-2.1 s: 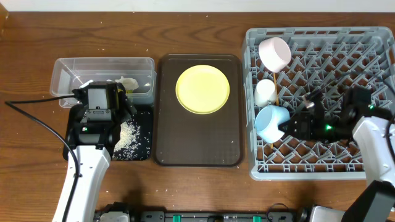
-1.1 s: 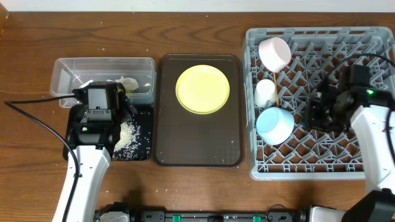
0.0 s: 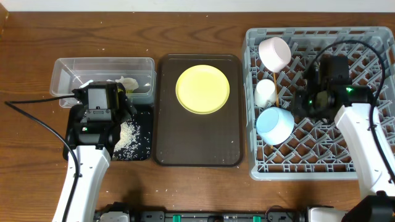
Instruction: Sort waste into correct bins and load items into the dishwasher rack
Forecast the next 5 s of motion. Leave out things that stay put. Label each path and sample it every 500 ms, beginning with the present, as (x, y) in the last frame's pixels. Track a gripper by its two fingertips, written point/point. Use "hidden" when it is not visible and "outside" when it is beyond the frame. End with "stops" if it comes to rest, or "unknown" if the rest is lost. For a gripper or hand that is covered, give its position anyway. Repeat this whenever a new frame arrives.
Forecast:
yellow plate: (202, 89) (202, 89) (202, 89) (202, 89) (199, 99) (194, 113) (193, 115) (193, 115) (192, 116) (192, 117) (196, 113)
robot's right gripper: (290, 105)/(299, 106) (247, 86)/(255, 84) (210, 89)/(215, 86) (191, 98)/(191, 98) (194, 114)/(194, 114) (183, 136)/(183, 136) (190, 112)/(197, 107) (212, 103)/(222, 97) (215, 109)/(222, 104) (211, 107)/(218, 103) (213, 105)/(213, 105)

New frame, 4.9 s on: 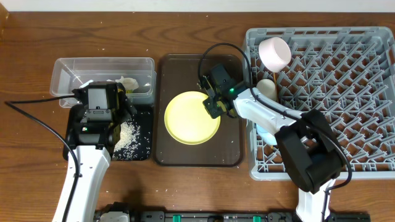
yellow plate: (192, 118) (212, 91) (274, 76) (308, 77) (303, 85) (300, 88) (299, 86) stops
robot's right gripper: (214, 105)/(214, 105) (224, 83)/(224, 83) (317, 61)/(317, 61) (340, 69)/(340, 69) (329, 73)/(329, 73) (315, 75)/(316, 74) (305, 71)/(317, 68) (286, 58)/(305, 52) (233, 56)/(263, 42) (231, 67)/(259, 52) (231, 70)/(259, 55)

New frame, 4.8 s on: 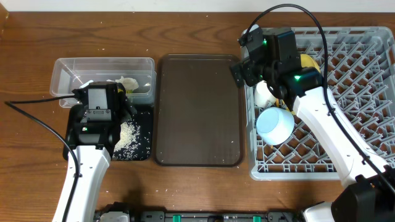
robot's left gripper: (93, 120)/(120, 102) (93, 120)/(120, 102) (93, 120)/(120, 102) (93, 120)/(120, 102) (93, 120)/(120, 102) (93, 120)/(120, 102) (93, 120)/(120, 102) (93, 120)/(120, 102) (93, 123)/(120, 105) (88, 129)/(116, 110) (93, 153)/(119, 135)
robot's right gripper: (231, 67)/(259, 52) (238, 74)/(267, 58) (271, 73)/(312, 57) (302, 120)/(340, 119) (296, 120)/(331, 119) (289, 126)/(322, 126) stops

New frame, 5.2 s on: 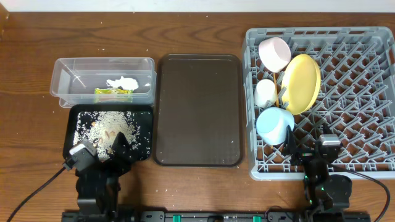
robot's left gripper: (96, 150)/(121, 134) (102, 128)/(125, 118) (107, 131)/(129, 121) (117, 127)/(147, 126) (117, 124)/(150, 128) (114, 125)/(147, 128) stops

